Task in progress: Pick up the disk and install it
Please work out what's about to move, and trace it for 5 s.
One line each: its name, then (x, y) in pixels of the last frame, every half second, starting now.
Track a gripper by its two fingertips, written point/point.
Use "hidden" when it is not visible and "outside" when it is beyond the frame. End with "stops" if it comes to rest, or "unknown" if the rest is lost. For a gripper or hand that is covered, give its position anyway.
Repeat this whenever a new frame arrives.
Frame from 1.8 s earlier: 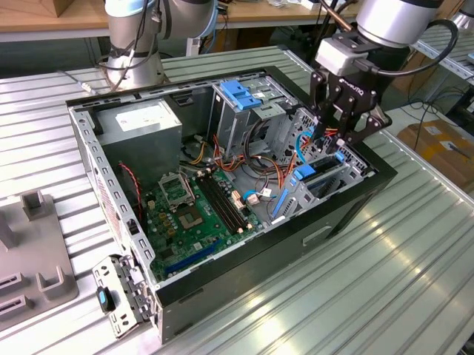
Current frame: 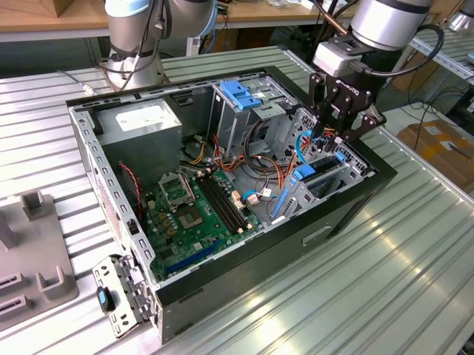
gripper: (318, 135)/(331, 147) (317, 136)/(331, 148) (317, 136)/(330, 148) (320, 139)/(328, 146) (322, 141)/(325, 143) (322, 141)/(325, 144) (323, 143)/(326, 145) (324, 146)/(326, 148) (323, 148)/(326, 150) (323, 150)/(326, 153) (324, 152)/(326, 154)

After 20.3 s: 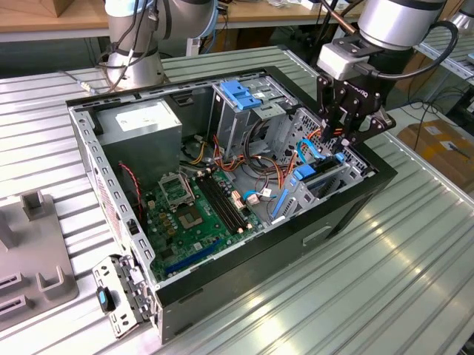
gripper: (328, 139)/(338, 149) (328, 138)/(339, 148) (328, 138)/(339, 148) (329, 136)/(340, 146) (331, 134)/(342, 143) (332, 133)/(344, 142) stops

